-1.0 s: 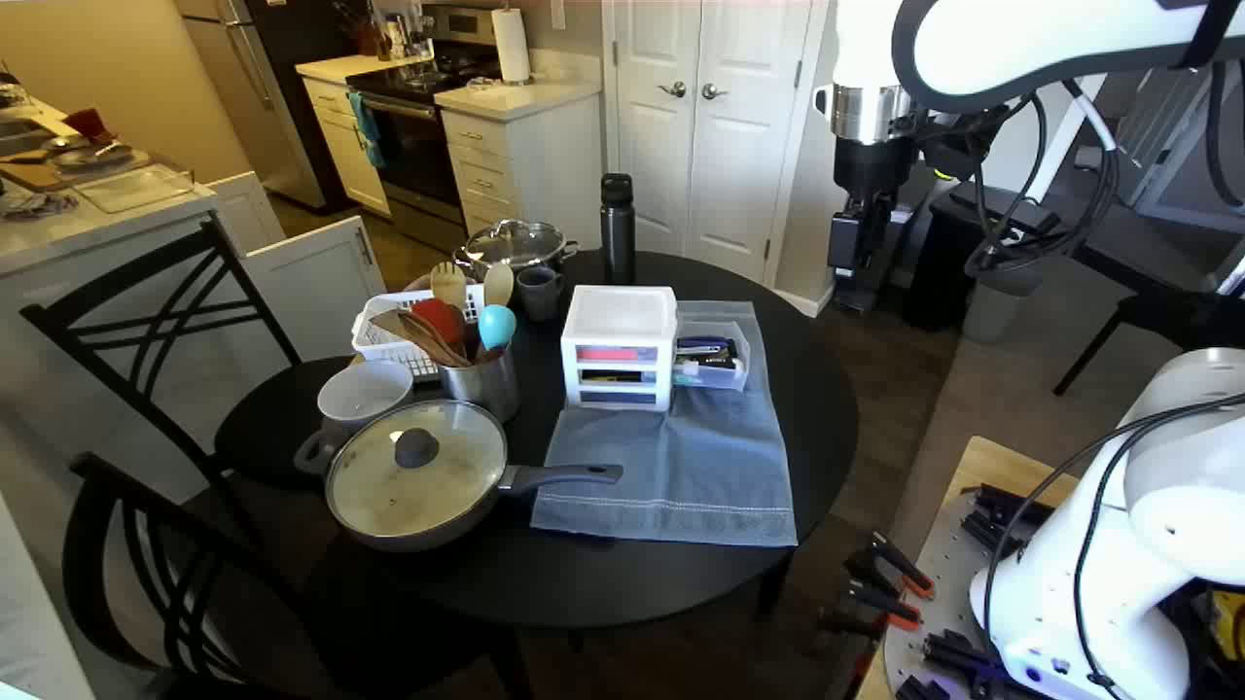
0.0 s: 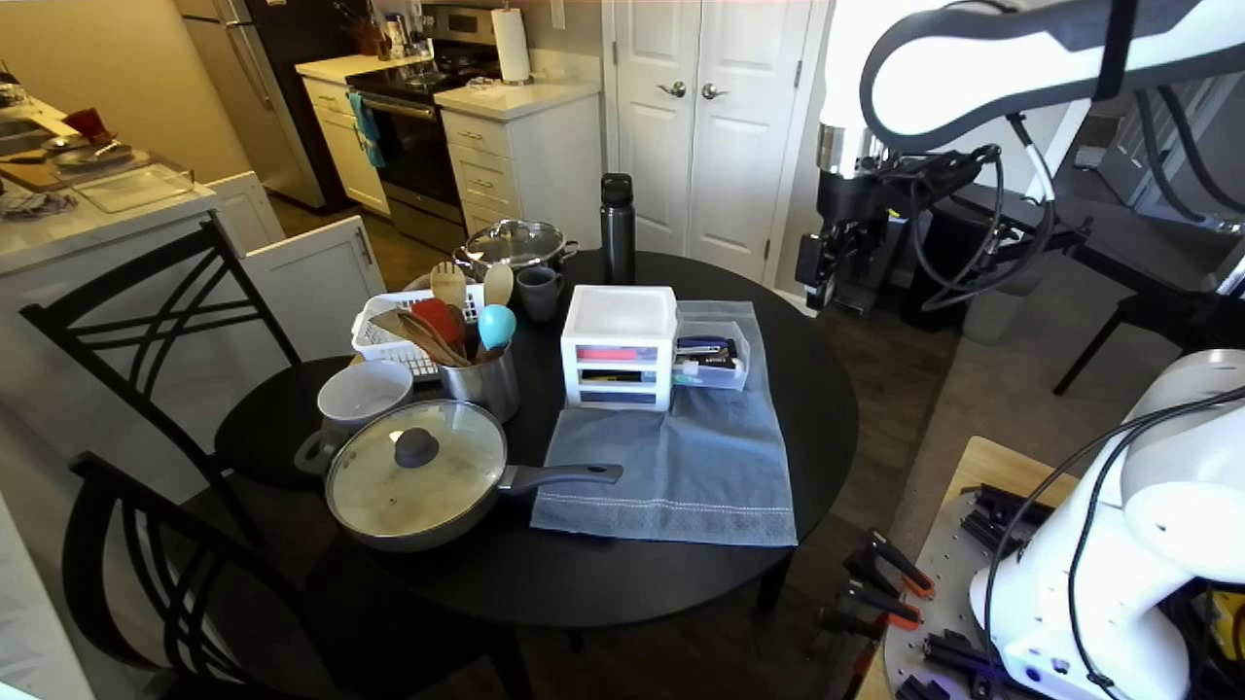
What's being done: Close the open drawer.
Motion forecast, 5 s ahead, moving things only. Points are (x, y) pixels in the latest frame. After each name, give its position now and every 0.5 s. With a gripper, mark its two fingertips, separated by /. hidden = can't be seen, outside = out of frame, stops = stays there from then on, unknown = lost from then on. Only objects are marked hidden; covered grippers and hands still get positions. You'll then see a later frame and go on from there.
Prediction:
clear plastic drawer with items: (710, 356) (710, 356) (710, 356) (710, 356) (710, 356) (710, 356) (710, 356) (709, 356) (698, 355) (679, 355) (660, 354)
gripper: (856, 284)/(815, 308) (849, 335)/(800, 350) (844, 355)/(792, 360) (844, 365)/(792, 366) (827, 361)/(777, 361) (823, 369)/(775, 372) (806, 378)/(779, 379) (774, 373)/(772, 373) (756, 367)/(753, 367) (740, 361)/(738, 360) (711, 360)/(709, 359)

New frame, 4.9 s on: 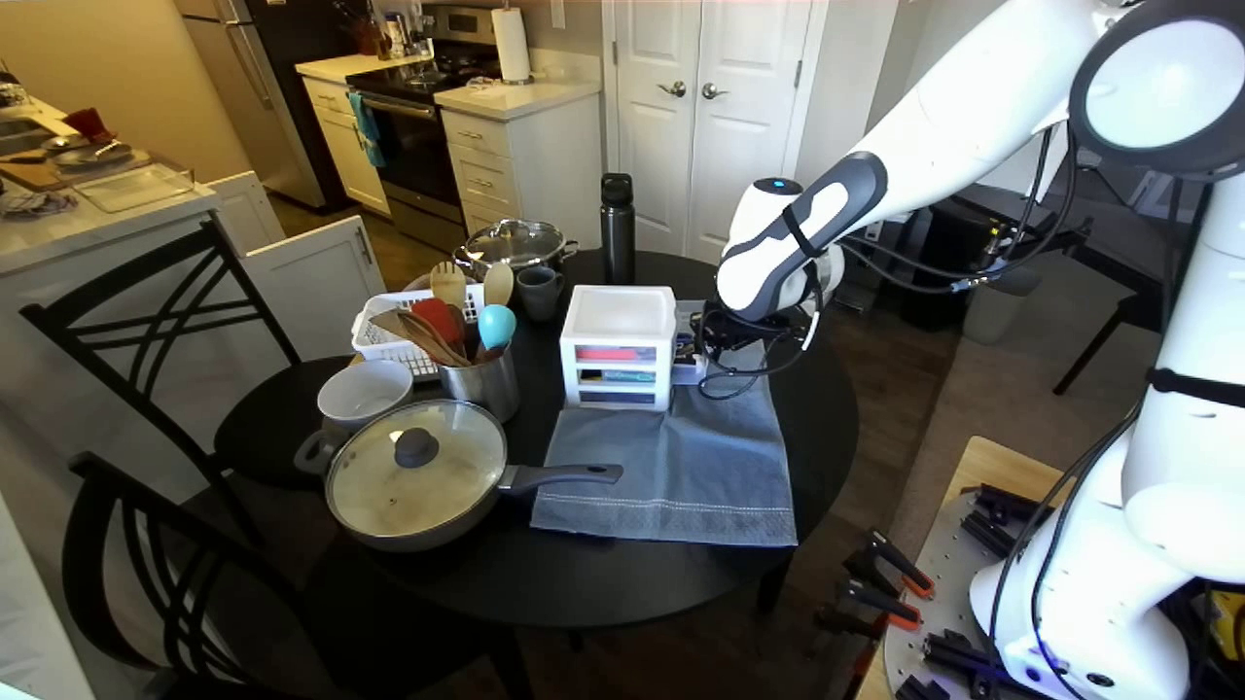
clear plastic drawer with items: (663, 354) (641, 354) (632, 354) stops
gripper: (715, 359)/(713, 359) (693, 364)/(691, 363) (684, 366)/(682, 365) (679, 360)/(677, 360) (688, 346)/(686, 345) (684, 347)/(682, 346) (679, 351)/(677, 351) (678, 354)/(676, 354) (673, 354)/(671, 353) (681, 359)/(680, 358) (720, 358)/(719, 358)

